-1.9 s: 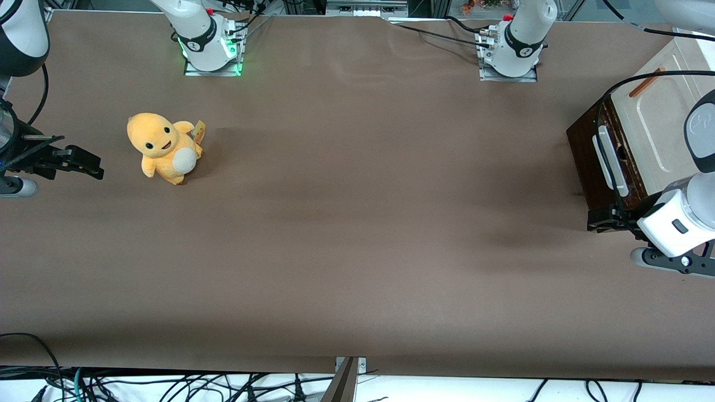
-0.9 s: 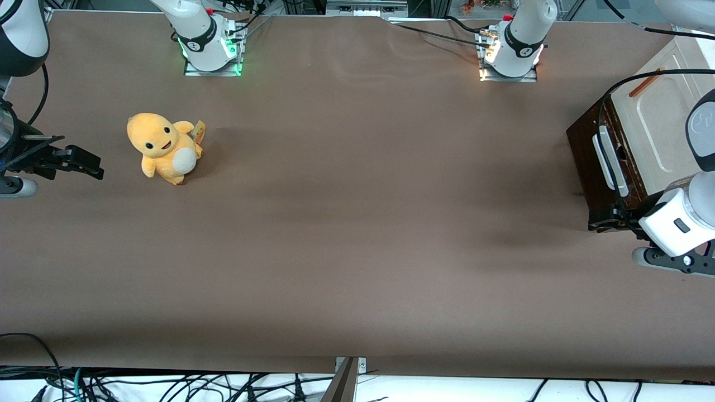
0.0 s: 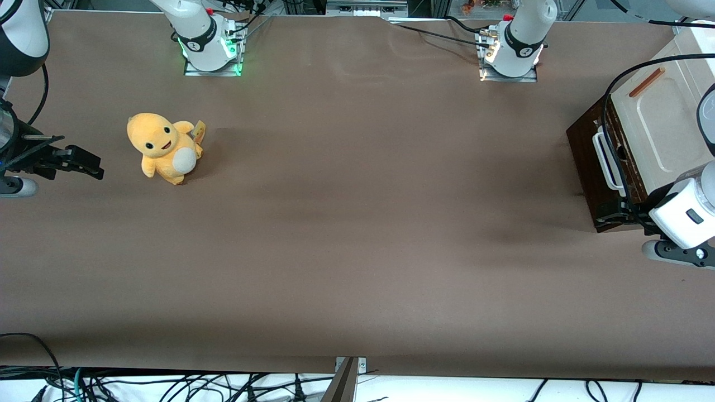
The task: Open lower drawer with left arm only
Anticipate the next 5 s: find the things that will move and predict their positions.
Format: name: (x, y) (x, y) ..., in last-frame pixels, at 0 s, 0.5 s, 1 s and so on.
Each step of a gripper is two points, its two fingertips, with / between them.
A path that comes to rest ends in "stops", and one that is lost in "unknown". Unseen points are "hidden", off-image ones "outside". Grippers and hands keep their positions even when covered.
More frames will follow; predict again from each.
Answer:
gripper: (597, 222)/(643, 230) (601, 218)/(648, 226) (597, 207)/(644, 215) (570, 197)/(617, 198) (553, 189)/(599, 185) (550, 187)/(593, 180) (552, 187)/(594, 177) (556, 186)/(592, 175) (555, 185)/(590, 171) (563, 186)/(594, 172) (566, 184)/(595, 171)

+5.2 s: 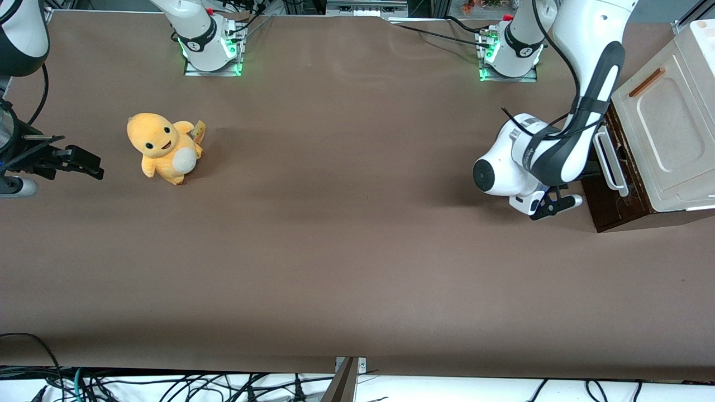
gripper: (568, 184)/(597, 172) (570, 180)/(597, 169) (576, 177)/(602, 167) (582, 174)/(608, 164) (586, 171)/(612, 162) (590, 170)/(613, 162) (596, 169)/(618, 162) (600, 168)/(617, 162) (606, 166)/(613, 164) stops

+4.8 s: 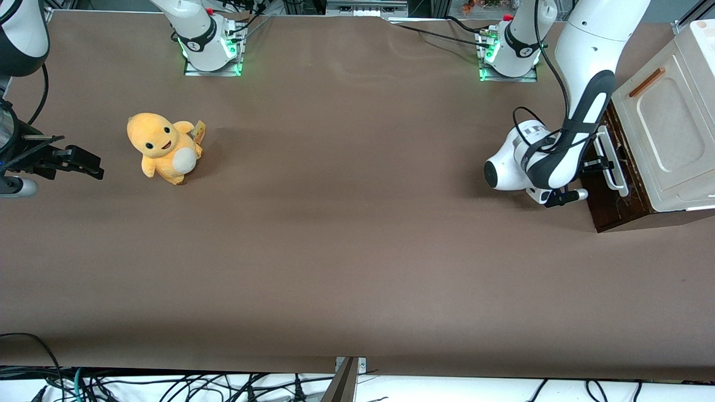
dark wooden drawer with white handle: (642, 160) (638, 160) (631, 160) (624, 160) (620, 160) (616, 161) stops
gripper: (607, 166)/(613, 164) (603, 167)/(609, 165) (595, 166)/(600, 164) (586, 166)/(592, 164) (583, 166)/(589, 164) (576, 165)/(582, 162) (574, 164)/(580, 162) (570, 161)/(576, 159) (568, 161)/(576, 158) (552, 164)/(577, 154) (536, 166)/(564, 154)

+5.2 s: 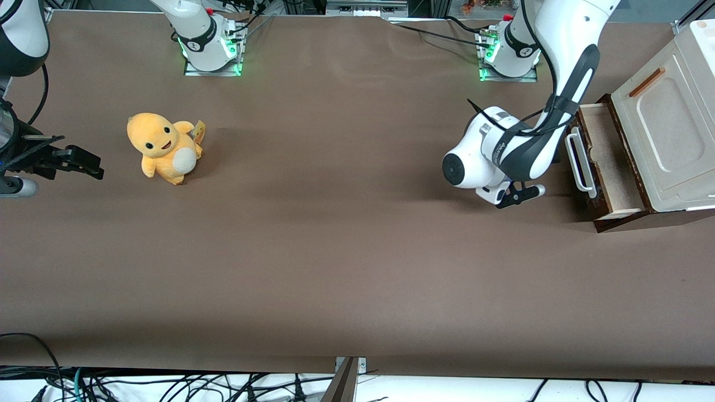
gripper: (527, 171)/(556, 159) (509, 176)/(542, 164) (503, 184)/(539, 172) (520, 190)/(561, 181) (547, 188)/(590, 183) (565, 185)/(609, 182) (581, 186)/(625, 186) (588, 188)/(630, 191) (589, 188)/(631, 191) (589, 187)/(631, 191) (594, 193)/(637, 197)

